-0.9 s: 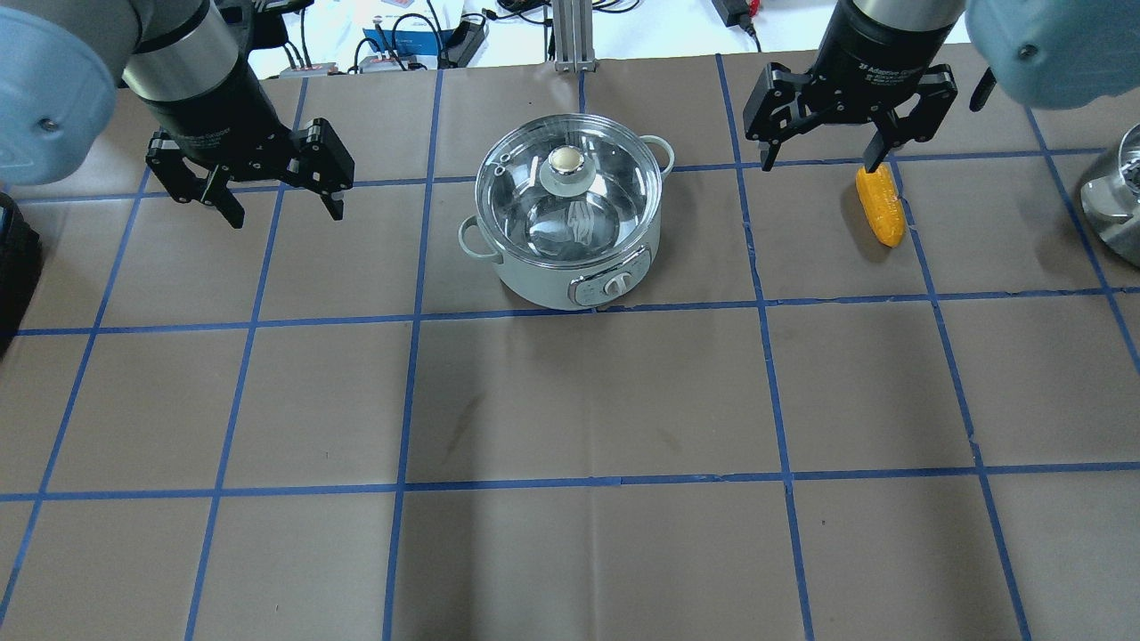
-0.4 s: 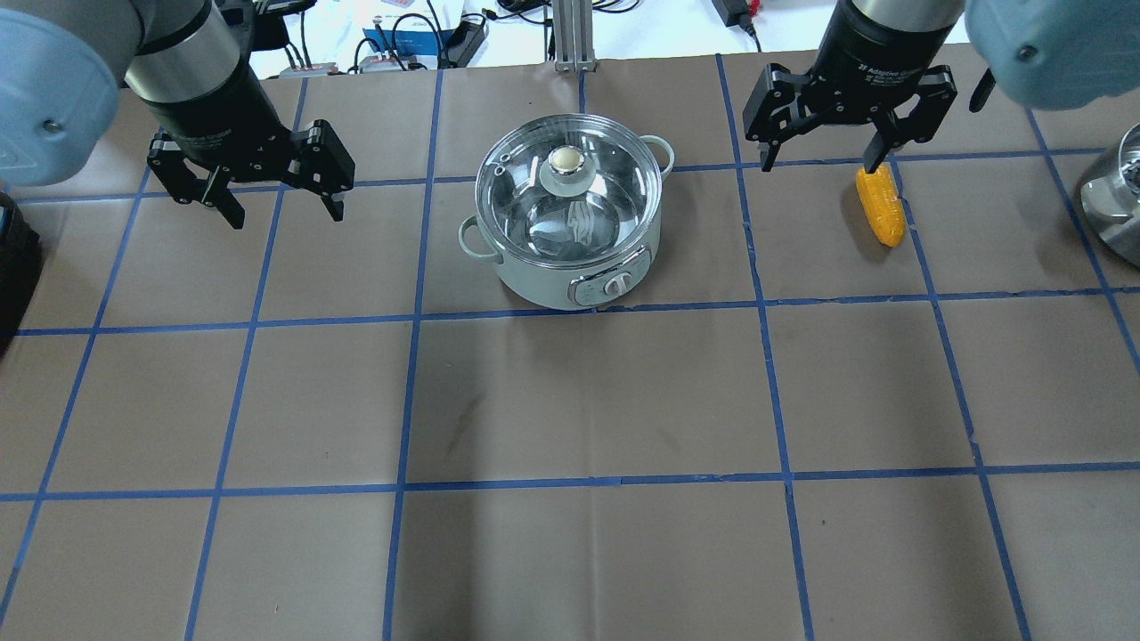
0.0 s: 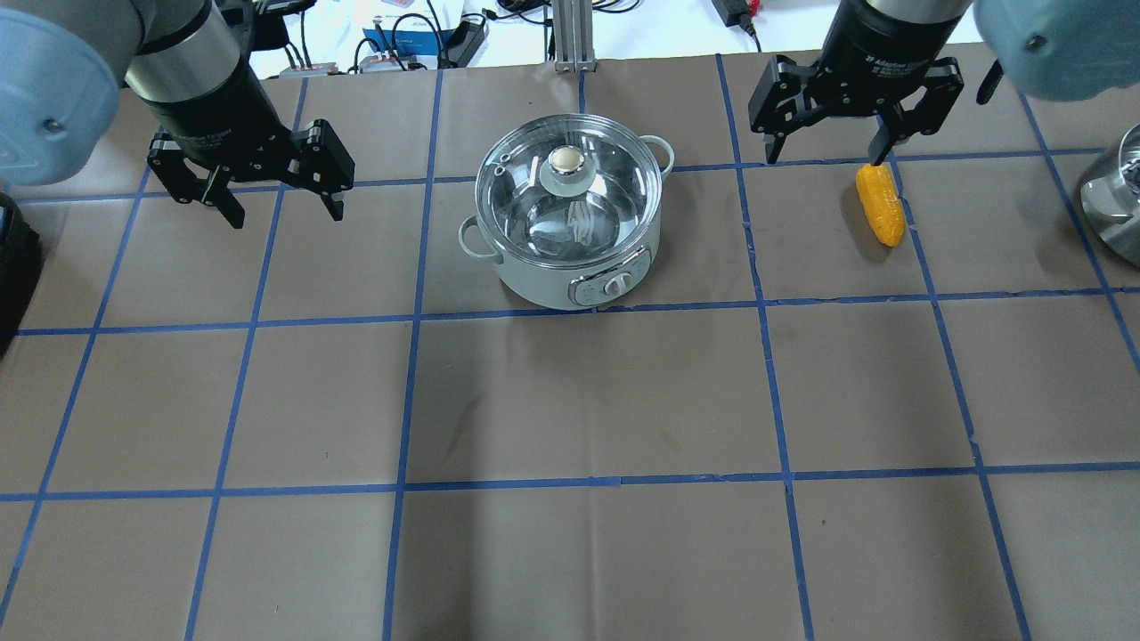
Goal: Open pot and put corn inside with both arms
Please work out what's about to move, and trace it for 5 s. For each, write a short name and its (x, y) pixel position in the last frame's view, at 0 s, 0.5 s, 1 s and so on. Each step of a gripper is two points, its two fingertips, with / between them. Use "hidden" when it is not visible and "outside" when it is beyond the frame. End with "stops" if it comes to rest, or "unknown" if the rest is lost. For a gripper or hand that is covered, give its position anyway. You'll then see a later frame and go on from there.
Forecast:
glass pot lid: (568, 187) (568, 187) (568, 187) (568, 187) (568, 187) (568, 187) (568, 187) (568, 185) (536, 161) (422, 138) (370, 183)
yellow corn cob: (880, 203) (880, 203) (880, 203) (880, 203) (889, 200) (913, 173) (931, 149) (929, 146) (877, 135) (724, 135) (633, 160)
robot's left gripper: (248, 219)/(338, 212) (290, 178)/(376, 168) (444, 123)/(523, 112) (497, 142)/(569, 131) (517, 151)/(585, 141) (529, 158)/(597, 148) (532, 162)/(599, 153) (547, 167)/(585, 162) (527, 131)/(566, 125) (393, 106)/(431, 103) (305, 150)/(337, 151)
robot's right gripper: (799, 134)/(894, 136) (865, 134)/(946, 130) (879, 196)/(936, 192) (872, 222)/(920, 220) (881, 224)/(906, 223) (899, 201)/(924, 200) (919, 176)/(947, 174) (917, 175)/(946, 173) (879, 167)/(908, 165) (712, 166)/(740, 162) (589, 187)/(616, 179)

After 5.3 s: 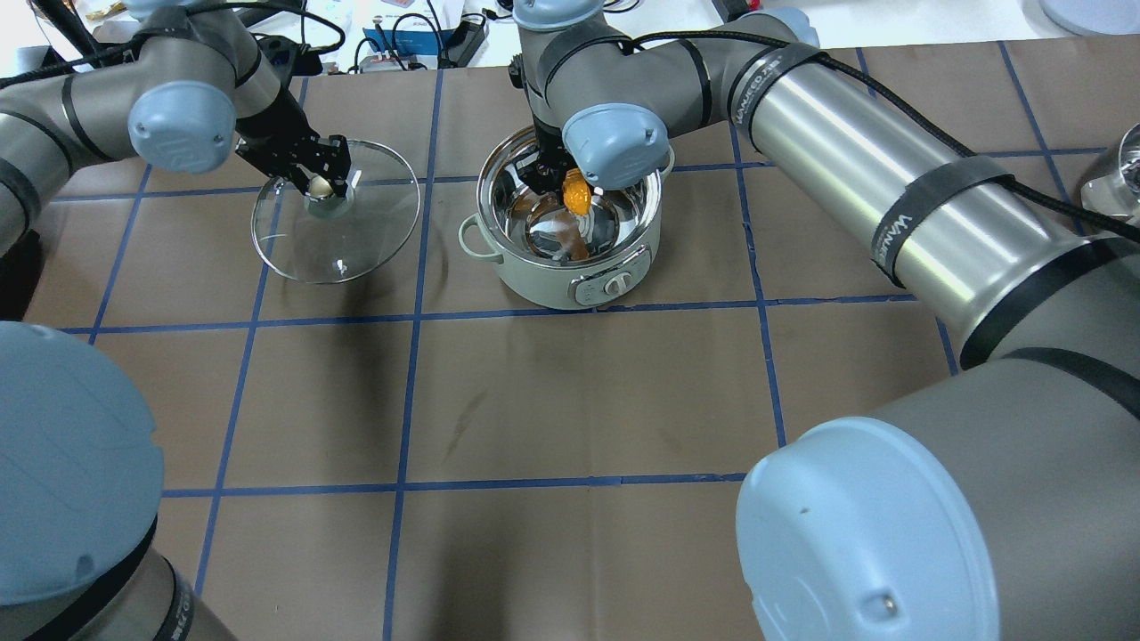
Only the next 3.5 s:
glass pot lid: (335, 212) (341, 227) (348, 239) stops
yellow corn cob: (572, 176) (572, 197) (570, 212) stops
robot's left gripper: (310, 192)/(341, 193) (318, 214)/(348, 216) (318, 212)/(349, 213) (281, 186)/(342, 188) (234, 184)/(310, 186) (277, 190)/(356, 196) stops
robot's right gripper: (562, 203)/(587, 196) (567, 236)/(591, 228) (566, 237)/(597, 227) (563, 196)/(625, 178) (696, 142)/(775, 127) (807, 182)/(894, 174) (806, 205)/(897, 196) (803, 199)/(897, 191)

